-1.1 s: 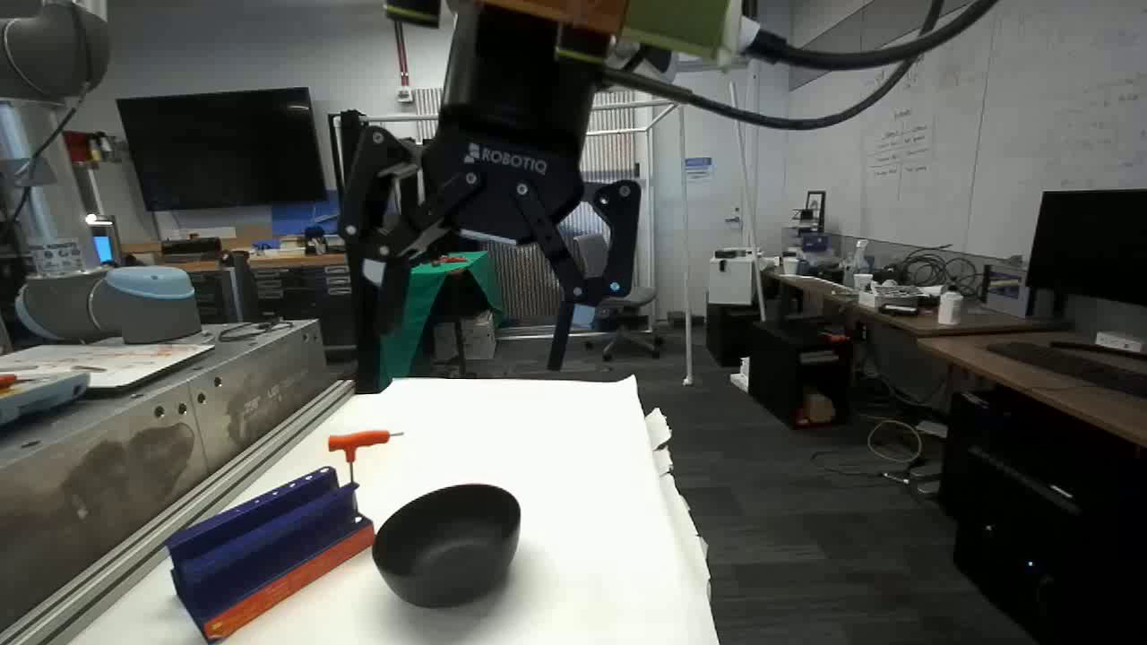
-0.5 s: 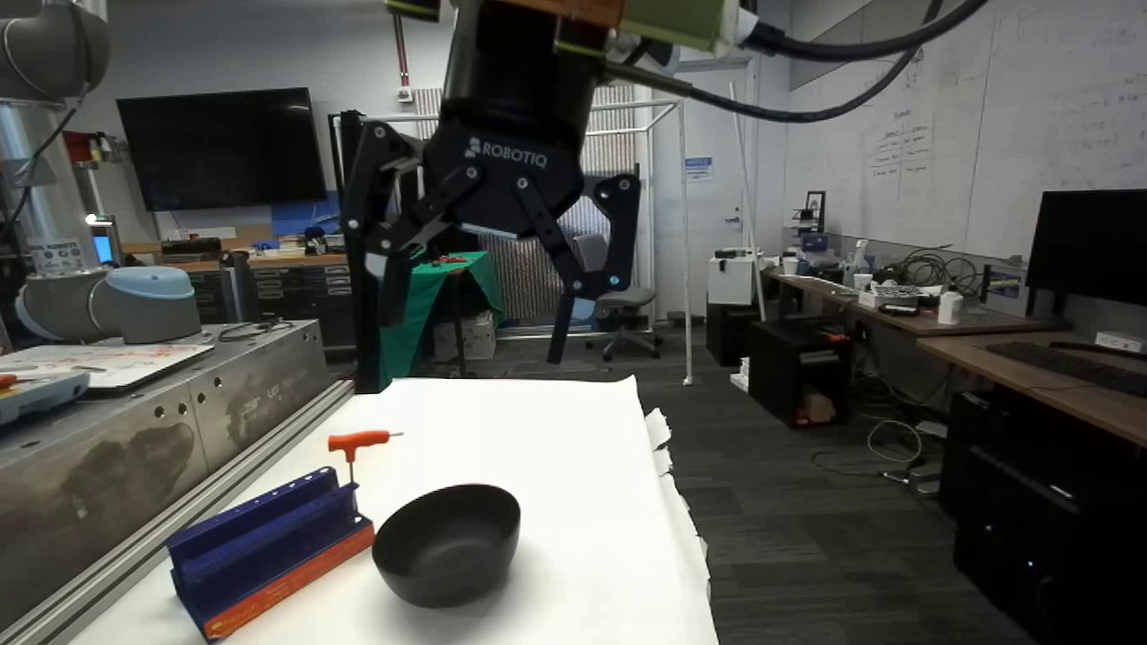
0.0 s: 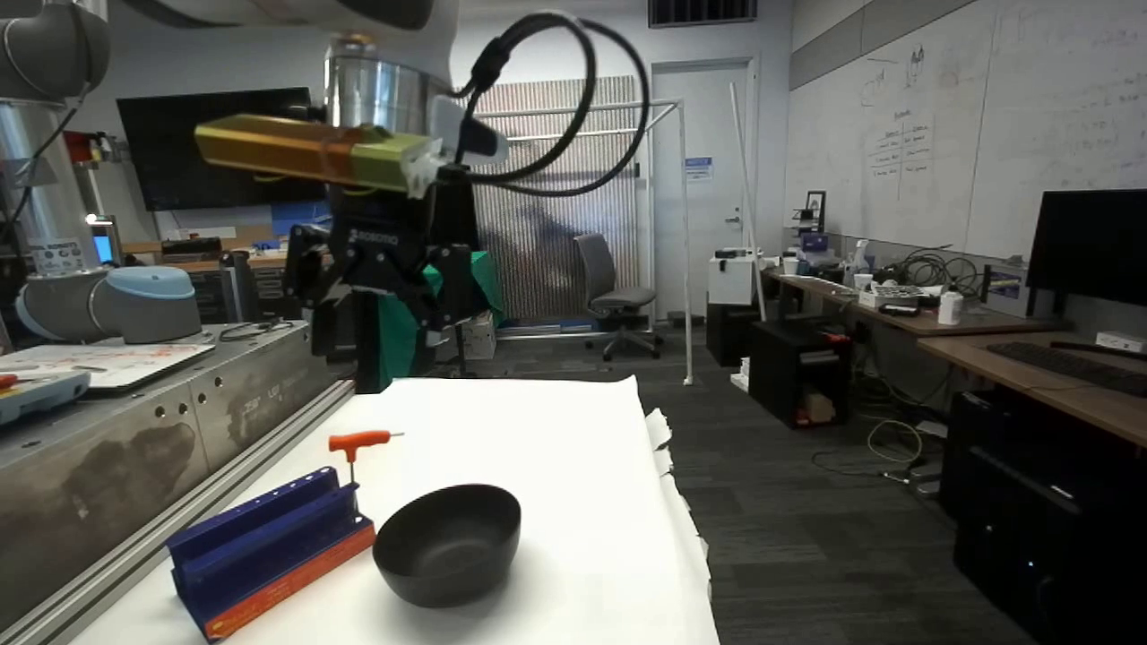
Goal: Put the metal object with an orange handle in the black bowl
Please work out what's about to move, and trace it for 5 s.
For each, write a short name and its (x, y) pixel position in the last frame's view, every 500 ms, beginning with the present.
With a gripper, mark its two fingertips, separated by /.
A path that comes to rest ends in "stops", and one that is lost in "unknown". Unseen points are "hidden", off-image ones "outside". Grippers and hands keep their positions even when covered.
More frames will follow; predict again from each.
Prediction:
orange T-handle hex key: (357, 459) (357, 459) (357, 459) (357, 459) (357, 460) (357, 445) (375, 396) (451, 448) (437, 470) (424, 493) (412, 512)
gripper: (429, 376)/(333, 357) (368, 411)/(297, 400) (375, 419)/(318, 409) (387, 441)/(337, 431) (380, 457)/(353, 451) (369, 440)/(358, 438) (389, 370)/(378, 369) (464, 436)/(452, 437) (454, 487)/(427, 488) (453, 472)/(401, 466) (428, 446)/(362, 429)

